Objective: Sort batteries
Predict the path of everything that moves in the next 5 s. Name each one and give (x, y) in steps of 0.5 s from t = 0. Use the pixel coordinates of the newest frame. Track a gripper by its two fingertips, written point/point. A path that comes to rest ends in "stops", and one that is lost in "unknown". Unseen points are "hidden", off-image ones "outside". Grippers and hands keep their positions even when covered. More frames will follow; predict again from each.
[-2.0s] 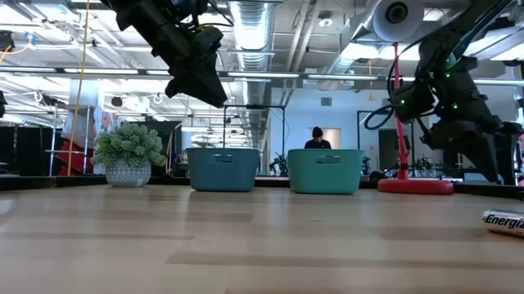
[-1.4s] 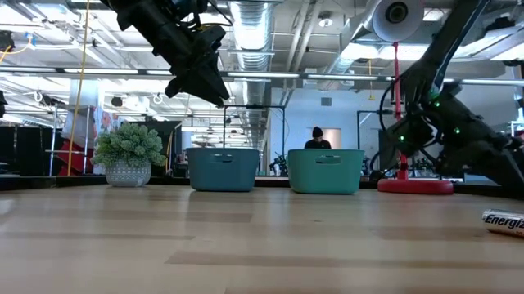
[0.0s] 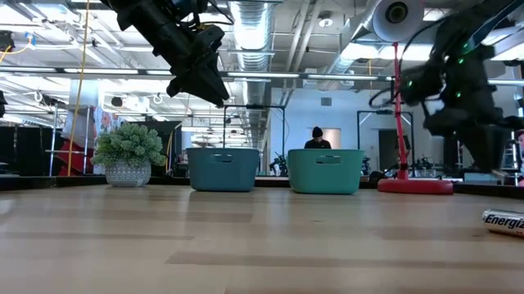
small silver battery: (499, 174) (454, 144) (402, 104) (332, 82) (253, 93) (227, 145) hidden hidden hidden hidden hidden
robot's left gripper: (223, 103)/(228, 98) (224, 101)/(229, 96) (225, 90)/(231, 83) (190, 108)/(195, 103) (173, 147)/(176, 142) (158, 138)/(158, 131) (165, 130)/(165, 124) (166, 130)/(165, 124) (169, 122)/(169, 115) (214, 111)/(216, 104) (336, 94)/(343, 87)
robot's right gripper: (493, 172)/(497, 172) (459, 143)/(462, 144) (405, 96)/(406, 98) (337, 76)/(338, 79) (245, 84)/(246, 86) (229, 151)/(230, 152) (234, 166)/(238, 167) (238, 161)/(244, 163) (268, 109)/(274, 111) (377, 94)/(383, 99) outside

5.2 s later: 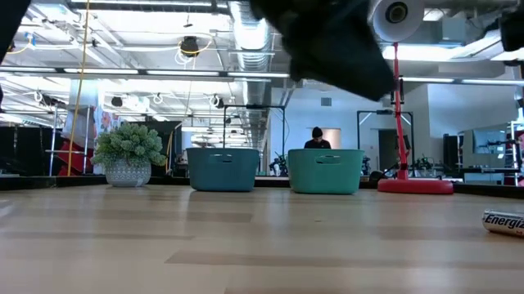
silver Energizer battery: (506, 223) (506, 223) (506, 223) (506, 223) (505, 223) (503, 224) (501, 225) (424, 113) (286, 91) hidden hidden
robot's left gripper: (381, 98)/(392, 91) outside outside (522, 182)/outside outside outside (496, 257)/(498, 259) (433, 94)/(438, 91) (263, 97)/(266, 97) (235, 163)/(237, 163) (218, 175)/(221, 176)

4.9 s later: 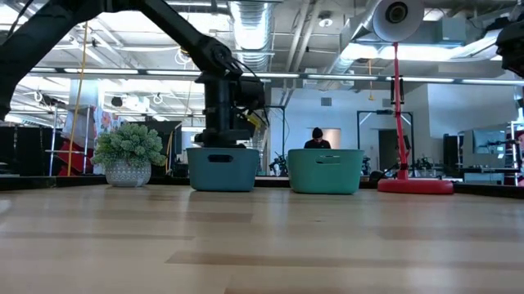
robot's left gripper: (219, 174)/(222, 175) (222, 170)/(226, 171) (257, 119)/(262, 118) (327, 65)/(334, 58) (371, 52)/(387, 38) (309, 118)/(332, 102) (301, 106)/(327, 84) (305, 103)/(330, 84) (305, 104)/(330, 86) (298, 106)/(322, 89) (220, 138)/(231, 132)

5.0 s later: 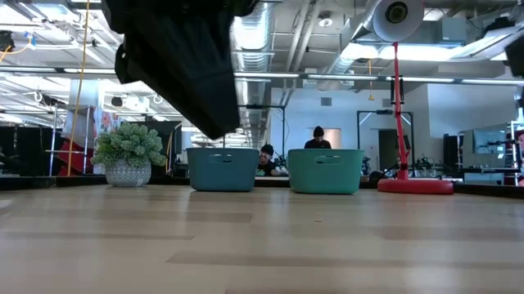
silver and black battery: hidden (435, 75) (293, 82) (243, 123) hidden hidden hidden hidden hidden hidden hidden
robot's left gripper: (220, 138)/(231, 132) (181, 114)/(184, 114) (159, 115)/(160, 112) (128, 132)/(128, 129) (115, 136)/(114, 133) (110, 139)/(110, 136) (111, 139)/(110, 136) (115, 135)/(115, 132) (120, 132)/(120, 128) (144, 112)/(144, 107) (221, 95)/(220, 92)
robot's right gripper: outside (450, 85)/(450, 87) (295, 81)/(296, 82) (234, 130)/(235, 130) (227, 163)/(228, 164) (228, 164)/(232, 165) (231, 165)/(237, 167) (232, 135)/(241, 138) (262, 99)/(270, 105) (357, 98)/(365, 104) (493, 103)/(500, 113)

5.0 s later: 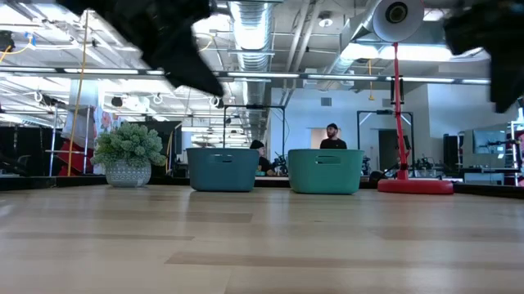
robot's left gripper: (221, 95)/(220, 92) (389, 52)/(394, 46) outside outside (464, 130)/(470, 127) (394, 136)/(396, 134) (309, 100)/(311, 99) (259, 64)/(260, 59) (258, 65)/(260, 61) (259, 67)/(260, 63) (262, 71)/(264, 67)
robot's right gripper: (493, 103)/(500, 113) outside outside outside outside outside outside outside outside outside outside

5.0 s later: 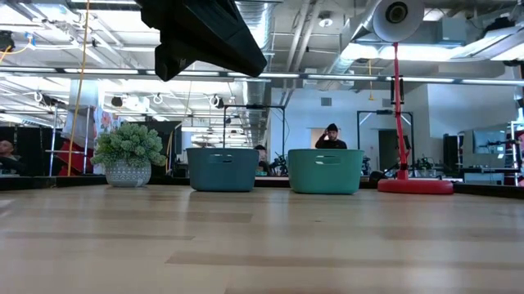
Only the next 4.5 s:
robot's left gripper: (262, 71)/(264, 67) (262, 71)/(264, 67) (262, 71)/(264, 68) (262, 71)/(265, 67) (263, 71)/(265, 67) (239, 112)/(240, 110) (192, 100)/(191, 98) (182, 109)/(181, 107) (179, 115)/(177, 113) (179, 115)/(178, 113)
robot's right gripper: outside outside outside outside outside (502, 68)/(500, 69) (323, 97)/(324, 97) (310, 166)/(311, 166) (313, 177)/(319, 177) (307, 138)/(317, 141)

